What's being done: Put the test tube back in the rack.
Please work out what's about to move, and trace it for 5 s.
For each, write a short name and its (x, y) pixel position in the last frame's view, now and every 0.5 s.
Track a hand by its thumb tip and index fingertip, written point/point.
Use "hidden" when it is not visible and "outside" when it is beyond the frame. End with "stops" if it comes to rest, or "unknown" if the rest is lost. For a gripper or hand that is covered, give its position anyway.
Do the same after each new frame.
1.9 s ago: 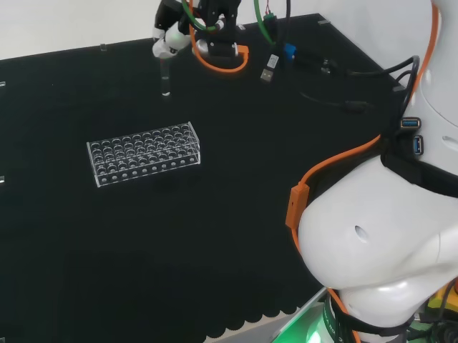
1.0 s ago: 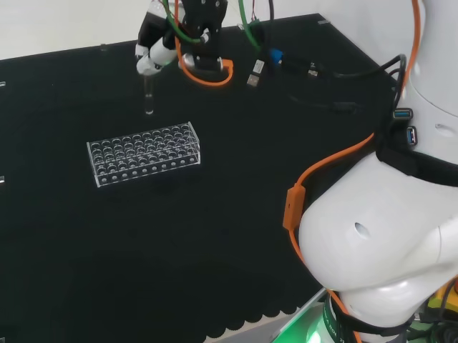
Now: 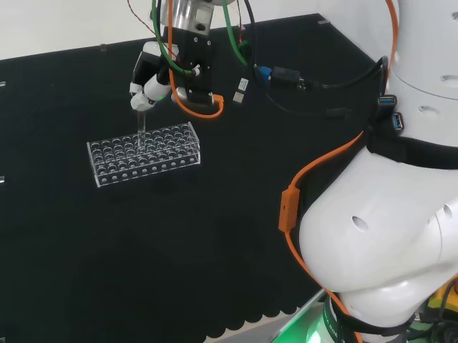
clear test tube: (142, 123) (147, 122) (151, 121) (154, 122) (155, 117) (153, 117) (151, 118) (148, 119) (142, 123) (143, 126) (146, 125)
black and white robot hand: (138, 105)/(140, 99) (143, 105)/(145, 99) (148, 104)/(150, 99) (151, 104)/(153, 99) (150, 105)/(151, 98) (149, 107)/(150, 100) (147, 109)/(148, 100) (144, 110)/(145, 102) (139, 114)/(139, 106) stops

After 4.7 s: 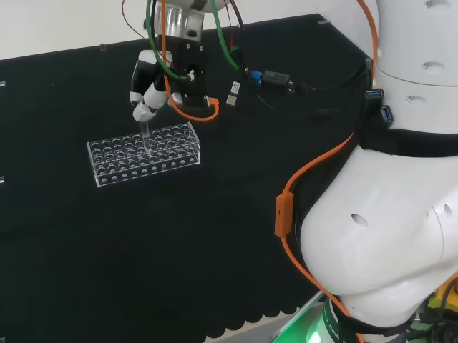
clear test tube: (145, 126) (146, 125) (147, 125) (147, 127) (147, 129) (147, 131) (147, 135) (148, 137) stops
black and white robot hand: (140, 116)/(141, 108) (142, 115)/(143, 107) (143, 115)/(144, 107) (143, 118)/(143, 110) (142, 120)/(143, 113) (142, 124)/(143, 116) (141, 127)/(142, 119) (141, 130)/(142, 122) (146, 133)/(147, 126) stops

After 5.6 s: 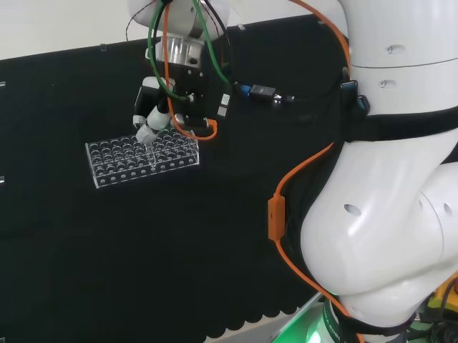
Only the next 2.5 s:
black and white robot hand: (143, 139)/(145, 131) (142, 142)/(143, 134) (133, 141)/(117, 102) (133, 119)/(116, 77) (148, 76)/(130, 34) (160, 41)/(141, 0)

